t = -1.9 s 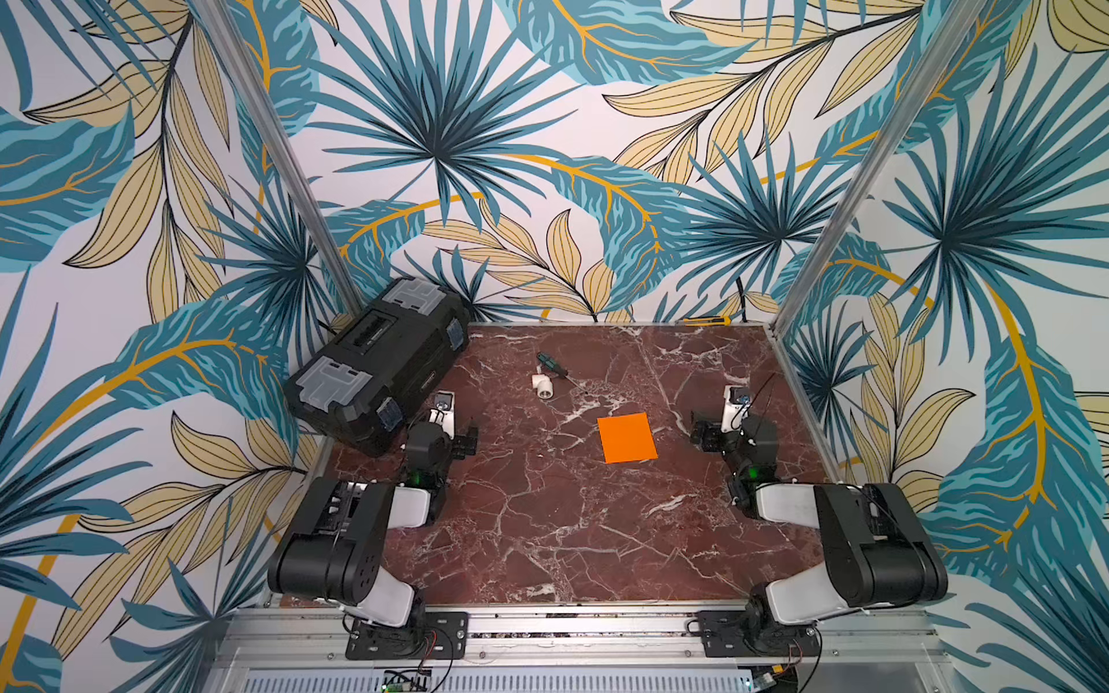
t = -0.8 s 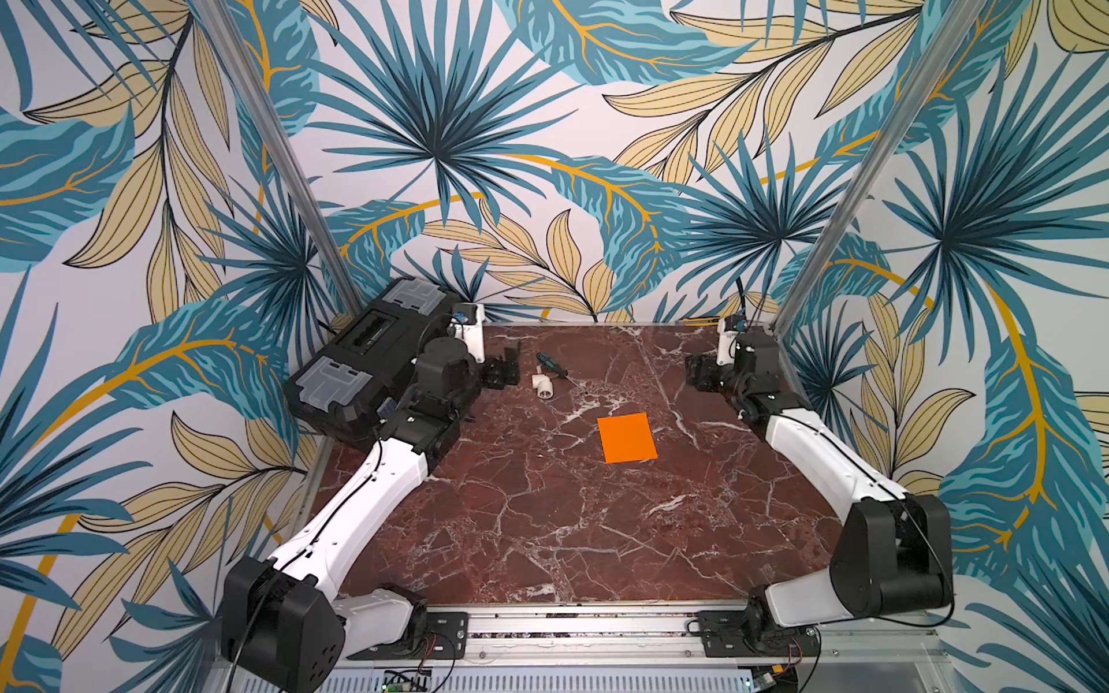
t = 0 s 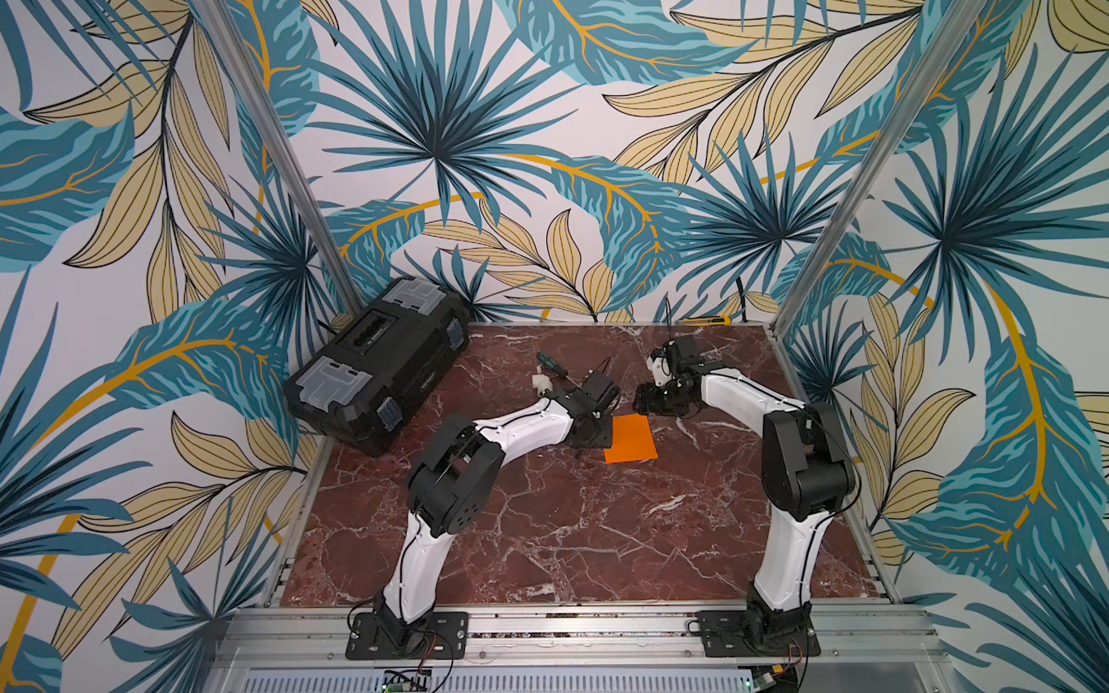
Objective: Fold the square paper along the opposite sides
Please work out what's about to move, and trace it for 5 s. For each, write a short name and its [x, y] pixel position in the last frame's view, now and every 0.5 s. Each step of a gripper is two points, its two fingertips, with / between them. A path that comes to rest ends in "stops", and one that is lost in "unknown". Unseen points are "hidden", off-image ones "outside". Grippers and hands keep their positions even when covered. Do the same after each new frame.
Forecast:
orange square paper: [627, 438] [627, 438] [627, 438] [624, 443] [624, 444] [621, 445] [623, 439] [635, 419] [631, 407] stops
robot's left gripper: [589, 440]/[607, 439] [590, 441]/[605, 441] [590, 441]/[604, 441] [595, 440]/[599, 440] [597, 437]/[597, 437] [597, 437]/[597, 437] [585, 428]/[600, 430] [551, 352]/[591, 367] [592, 384]/[601, 426] [602, 386]/[603, 424] [605, 390]/[604, 409]
robot's right gripper: [634, 407]/[656, 408] [633, 411]/[652, 413] [628, 415]/[646, 417] [625, 420]/[641, 421] [625, 420]/[640, 421] [627, 428]/[635, 429] [628, 419]/[636, 419] [645, 389]/[652, 388] [650, 376]/[658, 372] [644, 380]/[651, 374] [640, 373]/[648, 367]

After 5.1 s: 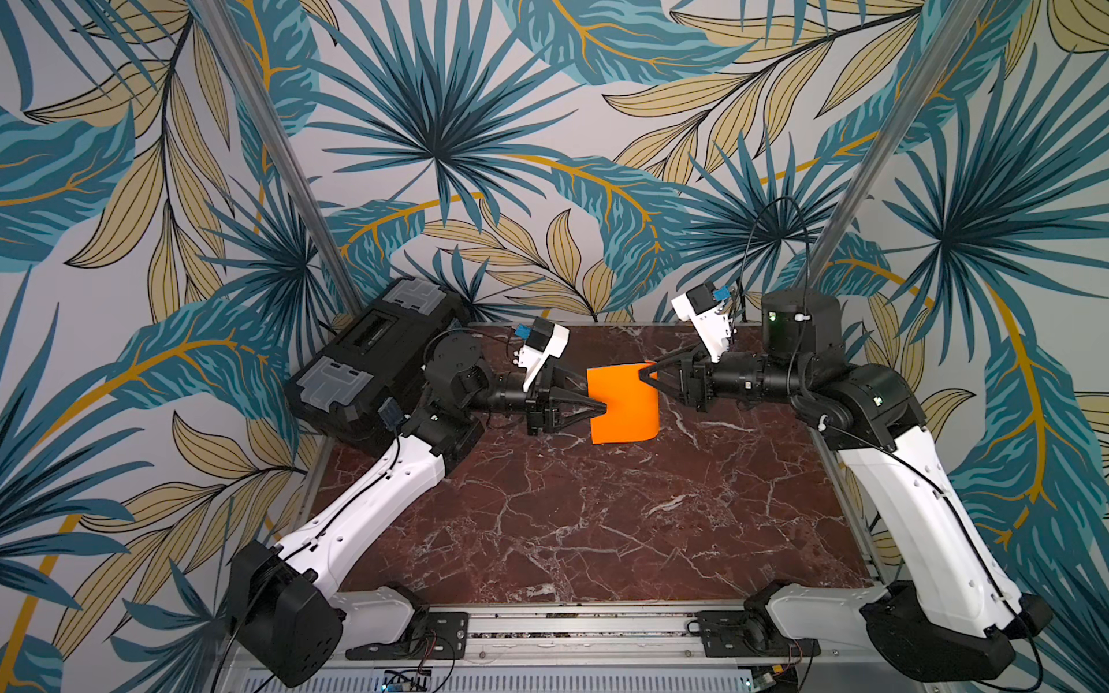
orange square paper: [624, 404] [624, 402] [620, 379] [626, 390] [612, 369] [608, 386] [613, 383] [608, 376] [608, 367] stops
robot's left gripper: [605, 390]/[604, 407] [605, 390]/[605, 390] [597, 378]/[597, 378] [592, 380]/[592, 380] [586, 367]/[586, 367] [580, 378]/[580, 379] [580, 373]/[580, 373] [583, 358]/[583, 358] [583, 357]/[583, 357] [578, 359]/[578, 359] [581, 349]/[581, 350]
robot's right gripper: [640, 373]/[647, 367] [640, 373]/[648, 366] [659, 390]/[680, 363] [650, 403]/[663, 368] [660, 381]/[677, 354] [663, 368]/[683, 343] [645, 379]/[662, 352] [648, 399]/[657, 366] [642, 387]/[655, 359] [662, 348]/[686, 327] [646, 369]/[662, 343]

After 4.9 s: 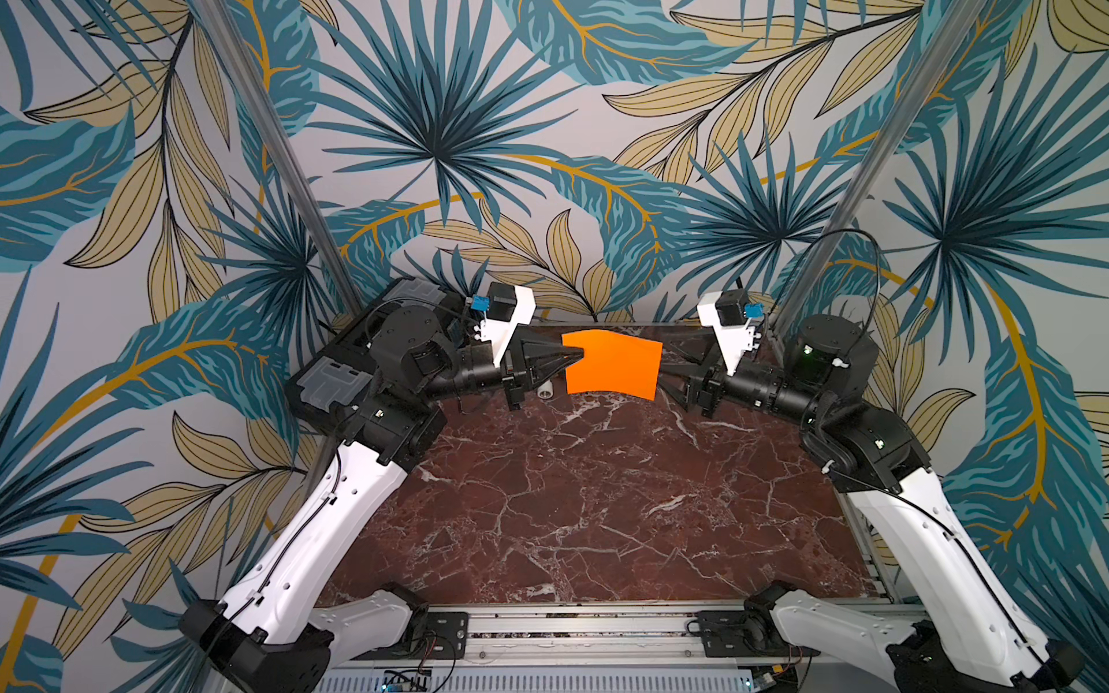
orange square paper: [612, 362] [606, 359] [597, 357] [589, 361] stops
robot's right gripper: [644, 365]/[662, 340] [641, 372]/[654, 345] [624, 376]/[634, 348] [601, 377]/[610, 346] [592, 376]/[601, 349] [593, 365]/[601, 342] [592, 364]/[600, 343] [589, 364]/[597, 343] stops

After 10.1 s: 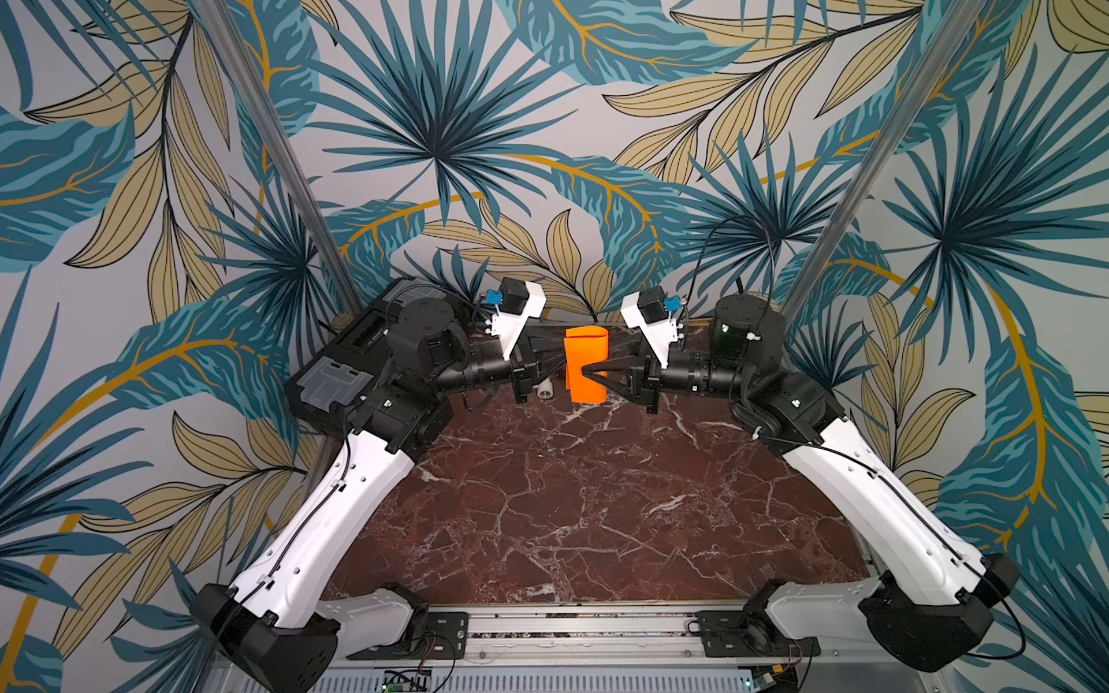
orange square paper: [586, 364] [586, 364] [587, 364] [587, 364] [586, 364] [586, 364] [586, 364] [586, 364] [586, 362] [587, 360] [610, 352]
robot's left gripper: [582, 347]/[582, 347] [582, 347]/[582, 347] [582, 346]/[582, 347] [582, 346]/[582, 347] [582, 347]/[582, 347] [582, 347]/[582, 347] [582, 347]/[582, 347] [582, 346]/[582, 346] [577, 335]/[581, 342] [575, 335]/[580, 342] [526, 321]/[560, 369]
robot's right gripper: [584, 369]/[587, 358] [584, 369]/[587, 357] [585, 367]/[589, 355] [585, 368]/[588, 356] [582, 368]/[586, 356] [581, 368]/[584, 357] [581, 368]/[584, 357] [581, 367]/[584, 357] [583, 366]/[586, 356] [584, 365]/[587, 354] [613, 355]/[617, 344]

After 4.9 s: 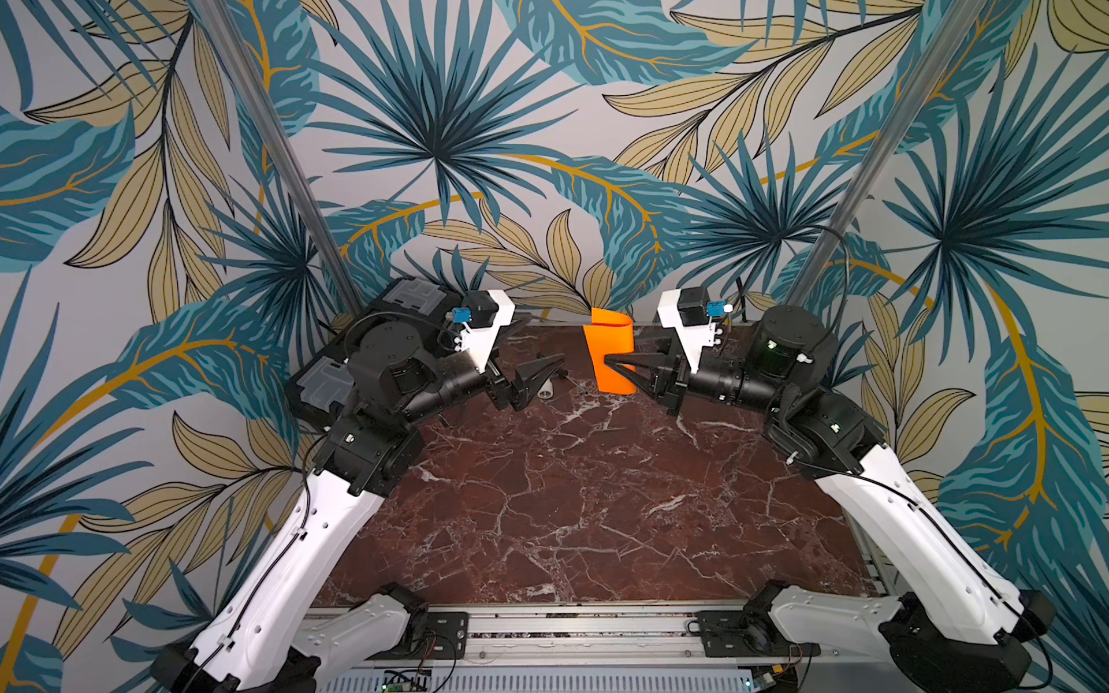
orange square paper: [612, 352] [603, 353] [594, 351] [587, 346] [588, 341] stops
robot's left gripper: [532, 320]/[563, 358] [574, 339]/[587, 390] [587, 345]/[591, 395] [596, 359]/[601, 397] [597, 358]/[602, 400] [597, 352]/[602, 397] [606, 347]/[607, 397] [619, 355]/[618, 402] [612, 357]/[612, 409] [620, 361]/[620, 410] [620, 361]/[620, 410]
robot's right gripper: [606, 357]/[611, 346] [597, 359]/[600, 347] [587, 359]/[589, 348] [585, 351]/[587, 340] [585, 345]/[588, 334] [587, 345]/[589, 335] [592, 338]/[594, 327] [586, 338]/[588, 328] stops

